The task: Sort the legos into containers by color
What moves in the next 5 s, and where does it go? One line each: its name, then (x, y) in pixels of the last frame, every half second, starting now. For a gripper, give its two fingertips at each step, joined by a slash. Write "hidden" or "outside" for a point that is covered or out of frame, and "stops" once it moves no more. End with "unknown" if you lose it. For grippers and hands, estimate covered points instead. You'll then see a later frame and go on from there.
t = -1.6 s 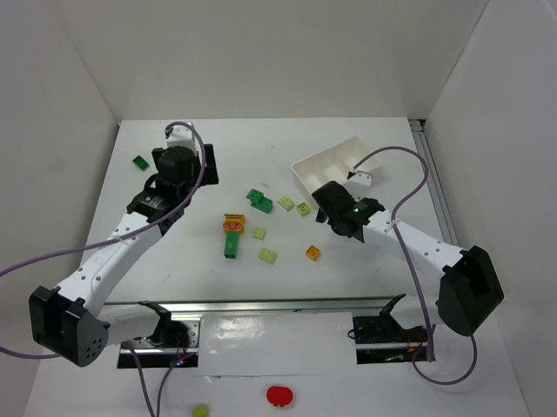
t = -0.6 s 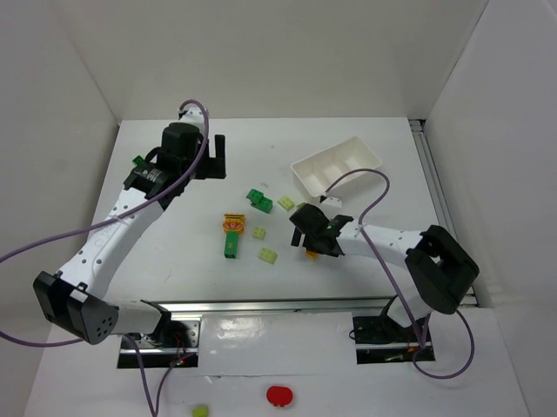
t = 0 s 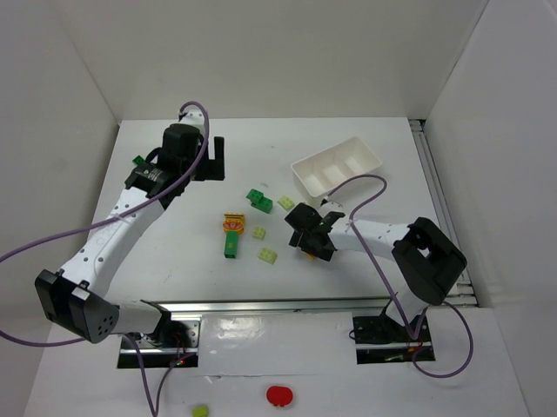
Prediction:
small orange brick: (312, 253) hidden hidden hidden hidden (359, 167) (359, 167) (359, 167) (359, 167) hidden hidden
long lime green brick: (268, 255) (268, 255) (268, 255) (268, 255) (268, 255) (268, 255) hidden hidden hidden (339, 180) hidden
robot's left gripper: (190, 163)/(221, 165) (191, 164)/(222, 165) (195, 172)/(224, 172) (201, 198)/(228, 196) (203, 212)/(230, 209) (184, 205)/(213, 200) (179, 208)/(207, 203) (178, 209)/(206, 204) (185, 203)/(214, 199) stops
robot's right gripper: (299, 245)/(320, 254) (306, 242)/(316, 246) (336, 175)/(346, 179) (362, 154)/(370, 159) (348, 141)/(365, 151) (273, 225)/(298, 218) (263, 263)/(282, 246) (271, 242)/(279, 236) (321, 158)/(331, 160) (330, 155)/(353, 162) (287, 186)/(309, 184)

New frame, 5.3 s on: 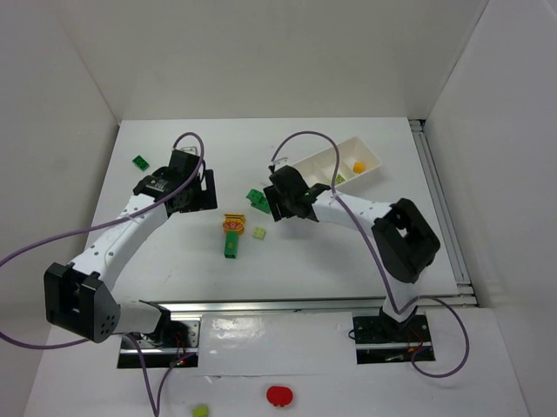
small lime green brick: hidden hidden hidden (303, 208) (303, 208) hidden hidden hidden hidden hidden (328, 165)
robot's right gripper: (277, 212)/(296, 205) (278, 208)/(294, 200) (284, 204)/(293, 199) (311, 158)/(322, 157) (320, 161)/(345, 164) (292, 208)/(318, 211) (290, 215)/(308, 221) (290, 204)/(303, 208) (291, 203)/(300, 206) (319, 170)/(329, 174) (326, 153)/(344, 161)

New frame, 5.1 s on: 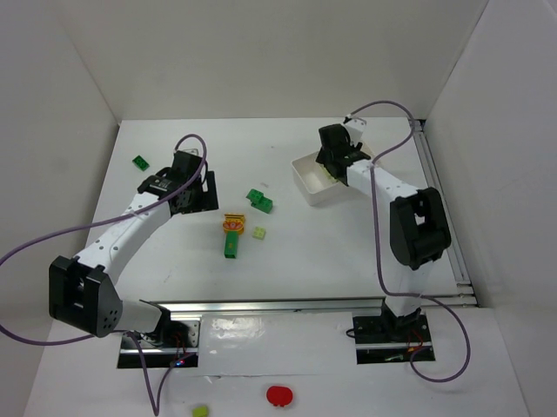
small lime green brick: (259, 233) hidden hidden hidden hidden (336, 172) (337, 172) hidden hidden hidden hidden
orange brick with black stripes: (234, 217) (234, 217) (234, 217) (234, 217) (234, 217) (234, 217) (234, 217) hidden (243, 198) (251, 186) (250, 182)
rounded orange printed brick: (233, 227) (233, 227) (233, 227) (233, 227) (233, 227) (233, 227) (233, 227) hidden (241, 208) (251, 197) (250, 195)
small dark green brick: (232, 236) (232, 236) (232, 236) (232, 236) (232, 236) (232, 236) (232, 236) hidden hidden (248, 208) (248, 206)
long dark green brick: (231, 248) (231, 248) (231, 248) (231, 248) (231, 248) (231, 248) (231, 248) (231, 246) (235, 231) (243, 223) (244, 221)
robot's left gripper: (184, 208)/(212, 205) (175, 201)/(204, 196) (173, 201)/(203, 196) (172, 201)/(202, 195) (175, 201)/(204, 196) (189, 211)/(217, 207) (208, 230)/(234, 229) (221, 248)/(236, 247) (232, 226)/(241, 226) (239, 219)/(247, 221) (239, 217)/(247, 219)
robot's right gripper: (326, 157)/(342, 163) (251, 236)/(275, 224) (252, 238)/(268, 228) (265, 224)/(274, 219) (306, 168)/(317, 169) (329, 154)/(349, 158) (332, 162)/(353, 167) (326, 171)/(347, 175) (303, 165)/(326, 168) (262, 177)/(280, 180) (245, 196)/(257, 198)

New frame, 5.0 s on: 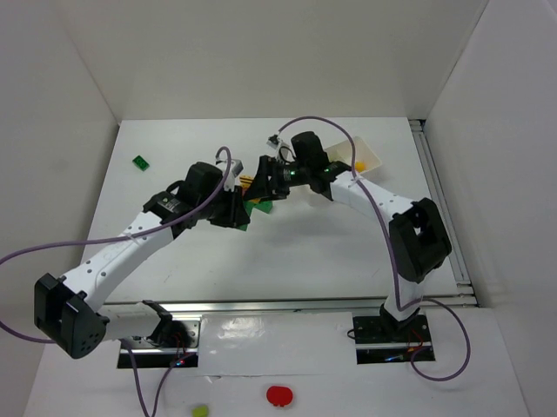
orange brick with black stripes: (250, 182) (256, 176) (280, 168) (299, 172) (289, 178) (279, 183) (274, 187) stops
rounded orange printed brick: (250, 195) (255, 188) (275, 178) (295, 183) (285, 189) (277, 195) (272, 199) (270, 199) (270, 203) stops
small dark green brick: (248, 206) (253, 199) (272, 190) (292, 194) (284, 201) (275, 208) (270, 212) (267, 212) (265, 214) stops
long dark green brick: (244, 221) (240, 226) (234, 231) (230, 230) stops
robot's left gripper: (238, 218)/(247, 219) (236, 226)/(244, 228) (227, 228)/(236, 228) (218, 217)/(242, 215) (256, 208)/(269, 208) (267, 204)/(274, 205) (267, 205)/(270, 205) (264, 202)/(265, 202) (263, 204)/(264, 203) stops
robot's right gripper: (244, 197)/(255, 199) (248, 192)/(255, 193) (276, 182)/(283, 184) (293, 188)/(301, 190) (282, 192)/(286, 192) (275, 201)/(278, 201) (270, 208)/(273, 207) (266, 205)/(273, 202) (267, 191)/(271, 190) stops

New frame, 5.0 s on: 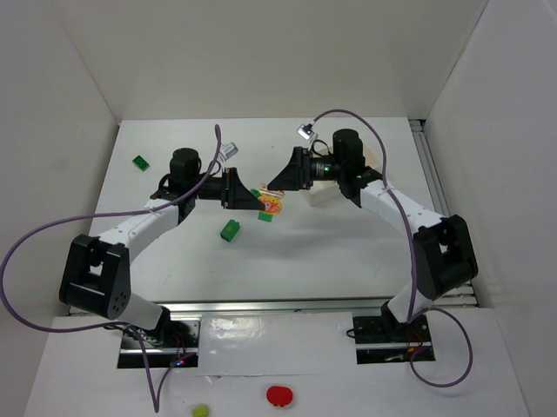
orange brick with black stripes: (272, 191) (271, 195) (270, 193) (292, 176) (339, 159) (359, 168) hidden hidden hidden hidden hidden
rounded orange printed brick: (270, 205) (269, 208) (268, 208) (266, 206) (263, 204) (262, 202) (264, 191) (265, 175) (265, 168) stops
small dark green brick: (265, 217) (264, 220) (263, 219) (261, 219) (259, 216) (259, 213) (261, 203) (264, 187) (265, 180) (264, 178) (262, 176)
robot's left gripper: (262, 207)/(263, 207) (262, 210)/(263, 209) (260, 209)/(261, 208) (258, 208)/(259, 208) (256, 208)/(258, 207) (254, 203)/(256, 203) (253, 199)/(256, 198) (258, 181)/(260, 177) (257, 174)/(260, 171) stops
robot's right gripper: (268, 186)/(274, 186) (265, 193)/(269, 192) (264, 197)/(266, 197) (291, 171)/(297, 172) (336, 154)/(346, 157) (352, 152)/(367, 156) (342, 159)/(362, 165) (284, 183)/(296, 186) (262, 190)/(268, 192) (258, 184)/(262, 187) (258, 182)/(262, 186)

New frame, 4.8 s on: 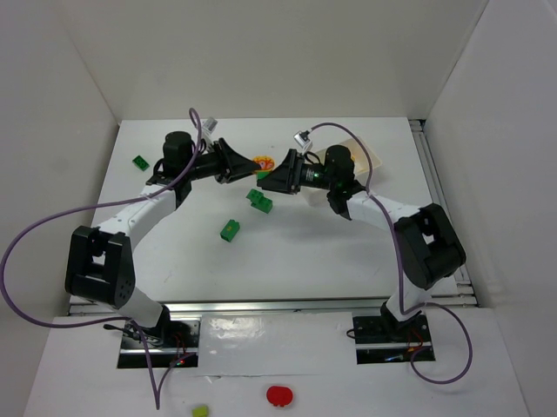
rounded orange printed brick: (263, 164) (260, 166) (261, 169) (262, 172) (263, 173) (264, 169) (267, 167) (290, 149) (329, 136) (353, 149) (357, 163)
small dark green brick: (263, 175) (261, 177) (262, 181) (262, 184) (261, 185) (262, 181) (264, 182) (265, 189) (278, 183) hidden hidden
robot's left gripper: (256, 171)/(258, 168) (254, 174)/(257, 170) (254, 176)/(256, 172) (255, 179)/(258, 176) (256, 179)/(258, 176) (254, 190)/(260, 183) (265, 187)/(266, 185) (267, 192)/(268, 190) (269, 193)/(273, 191) (301, 176)/(307, 175) (297, 180)/(315, 178)
robot's right gripper: (258, 182)/(262, 185) (258, 182)/(263, 186) (258, 177)/(264, 181) (266, 174)/(271, 177) (266, 171)/(267, 173) (270, 164)/(272, 166) (269, 166)/(272, 168) (280, 161)/(283, 164) (336, 123)/(345, 128) (357, 149)/(366, 153) (353, 150)/(377, 158)

